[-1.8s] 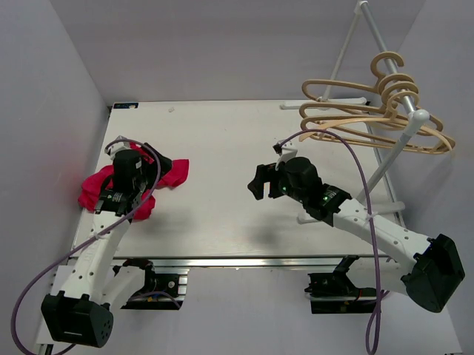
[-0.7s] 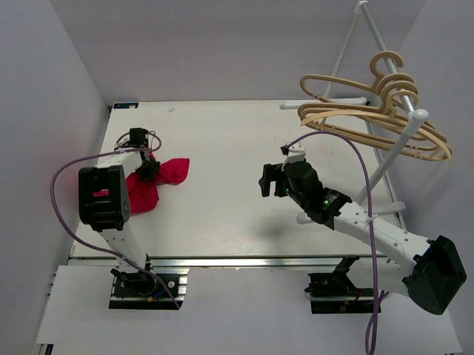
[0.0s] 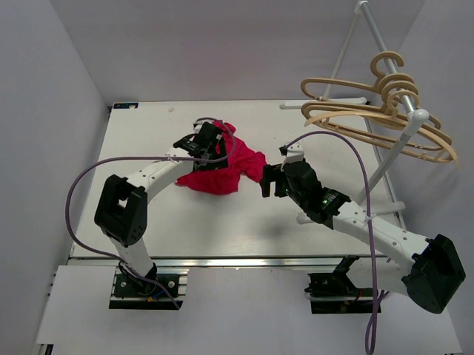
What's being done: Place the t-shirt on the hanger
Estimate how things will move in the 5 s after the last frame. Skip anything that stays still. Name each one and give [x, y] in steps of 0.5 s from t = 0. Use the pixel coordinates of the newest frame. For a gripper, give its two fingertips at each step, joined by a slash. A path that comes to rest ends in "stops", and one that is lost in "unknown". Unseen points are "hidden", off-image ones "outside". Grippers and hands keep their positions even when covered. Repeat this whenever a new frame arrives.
red t-shirt: [220, 160] [213, 160] [212, 151] [211, 141] [210, 127] [208, 111] [210, 137] [211, 168] [210, 171] [210, 172] [207, 179]
robot's left gripper: [198, 168]/[221, 165] [157, 196]/[176, 184] [184, 174]/[184, 174] [169, 126]/[169, 126] [122, 94]/[122, 94] [136, 57]/[136, 57] [119, 125]/[126, 119] [117, 166]/[134, 147] [155, 172]/[172, 159] [150, 155]/[167, 144] [152, 146]/[169, 136]
robot's right gripper: [260, 182]/[283, 176] [244, 177]/[266, 171] [255, 173]/[264, 171] [261, 133]/[261, 133] [295, 99]/[295, 99] [269, 74]/[269, 74] [253, 144]/[253, 144] [232, 221]/[249, 203] [241, 192]/[261, 185] [235, 207]/[254, 200] [204, 243]/[218, 228]

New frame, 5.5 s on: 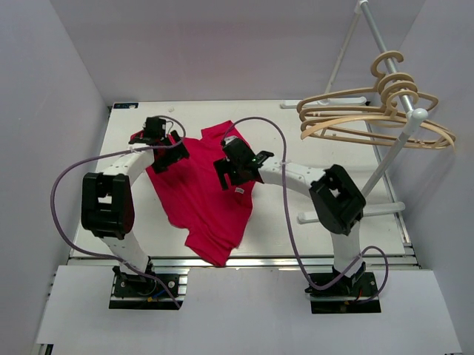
robot's left gripper: [167, 169]/[186, 158] [164, 181]/[182, 170] [166, 164]/[185, 154] [162, 155]/[182, 145] [166, 161]/[186, 152] [168, 161]/[188, 154] stops
robot's right gripper: [223, 185]/[243, 178] [234, 173]/[253, 168] [235, 159]/[254, 151] [246, 141]/[272, 132] [314, 119]/[345, 125] [352, 120]/[380, 136] [359, 118]/[379, 132] [365, 125]/[380, 136] [372, 127]/[377, 130] [375, 126]/[378, 128] [375, 121]/[378, 124]

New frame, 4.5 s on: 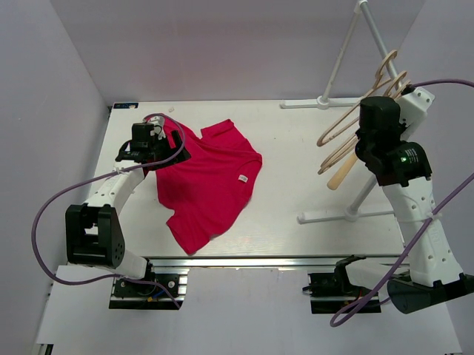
beige plastic hanger: [374, 135] [374, 135] [371, 141] [365, 165] [357, 192] [317, 208] [304, 202] [302, 193] [302, 190] [301, 190] [296, 201]
robot's left gripper: [170, 162]/[190, 156] [170, 163]/[190, 156] [171, 164]/[191, 158] [172, 164]/[192, 158] [173, 163]/[192, 157] [174, 164]/[193, 157] [202, 158]/[223, 160] [224, 156]/[240, 167] [236, 151]/[250, 162] [240, 152]/[246, 157] [244, 153]/[244, 153]
robot's right gripper: [375, 126]/[378, 128] [375, 121]/[378, 124] [373, 126]/[376, 128] [361, 157]/[365, 159] [356, 180]/[359, 182] [317, 199]/[320, 199] [299, 204]/[302, 204] [304, 183]/[307, 183] [305, 181]/[308, 181] [305, 181]/[307, 181] [295, 194]/[298, 194]

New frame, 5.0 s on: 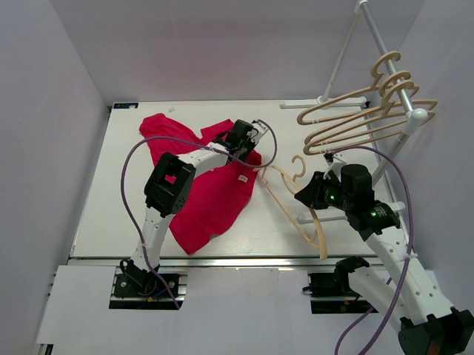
beige plastic hanger: [295, 202] [289, 203] [281, 194] [267, 197] [259, 197] [251, 195] [249, 187] [247, 180] [255, 181] [262, 185] [261, 190]
robot's left gripper: [244, 153]/[244, 153] [243, 147]/[243, 147] [243, 147]/[243, 147] [245, 147]/[245, 147] [243, 144]/[243, 144] [244, 145]/[244, 145] [243, 149]/[243, 149] [243, 162]/[243, 162] [241, 155]/[259, 170] [237, 113]/[249, 143] [235, 148]/[233, 161]
robot's right gripper: [296, 194]/[298, 194] [291, 196]/[293, 196] [287, 189]/[289, 189] [271, 194]/[273, 194] [269, 191]/[271, 192] [255, 190]/[257, 190] [251, 181]/[253, 181] [247, 173]/[249, 172] [260, 175]/[262, 174] [263, 177]/[265, 175] [260, 182]/[262, 180]

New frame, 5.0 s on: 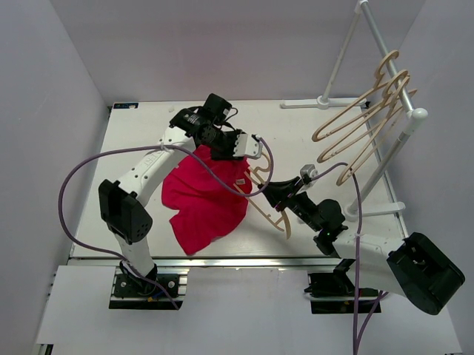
red t-shirt: [205, 183] [204, 183] [205, 186] [201, 189] [195, 176] [195, 173] [196, 169] [200, 161] [199, 160] [201, 158] [201, 158]
beige plastic hanger: [261, 190] [259, 194] [258, 182] [236, 157] [216, 126] [211, 126] [202, 125] [189, 135] [188, 143] [187, 138] [185, 142]
robot's left gripper: [234, 151]/[233, 161] [238, 162]/[234, 175] [231, 171]/[230, 176] [217, 150]/[217, 156] [194, 124]/[197, 129] [189, 129]/[193, 134] [179, 128]/[183, 132] [164, 142]/[167, 146] [162, 148]/[165, 153] [160, 145]/[163, 150] [158, 149]/[161, 153]
robot's right gripper: [259, 183]/[261, 182] [256, 184]/[257, 183] [258, 173]/[273, 162] [246, 201]/[265, 193] [231, 183]/[253, 181] [207, 143]/[227, 149] [232, 146]/[232, 146] [241, 118]/[241, 118] [244, 127]/[244, 127] [244, 114]/[244, 114] [241, 116]/[241, 116]

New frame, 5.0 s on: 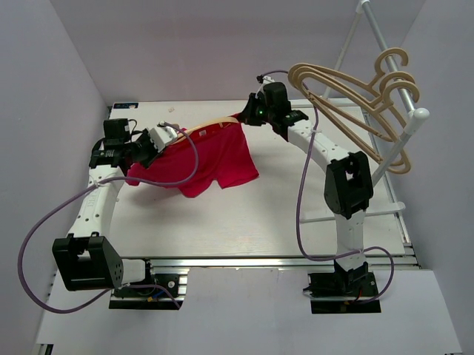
red t-shirt: [201, 158] [197, 159] [192, 162] [192, 165] [190, 167] [191, 169] [197, 177] [210, 174] [211, 168] [215, 160] [220, 164]
beige plastic hanger: [184, 142] [183, 148] [182, 152] [184, 154] [184, 154] [185, 153] [188, 155] [204, 146] [212, 136] [216, 126] [221, 132]
robot's left gripper: [157, 149]/[160, 153] [155, 155]/[158, 159] [163, 161]/[165, 165] [168, 161]/[170, 165] [169, 163]/[171, 167] [171, 157]/[172, 162] [169, 157]/[170, 161] [156, 155]/[167, 173] [160, 98]/[180, 114] [209, 100]/[228, 112] [224, 110]/[232, 113]
robot's right gripper: [241, 117]/[241, 117] [238, 120]/[238, 120] [200, 124]/[200, 124] [210, 140]/[222, 127] [219, 155]/[220, 138] [212, 155]/[212, 145] [214, 151]/[214, 150] [232, 144]/[233, 143] [233, 141]/[234, 140] [241, 127]/[242, 126] [244, 133]/[245, 132]

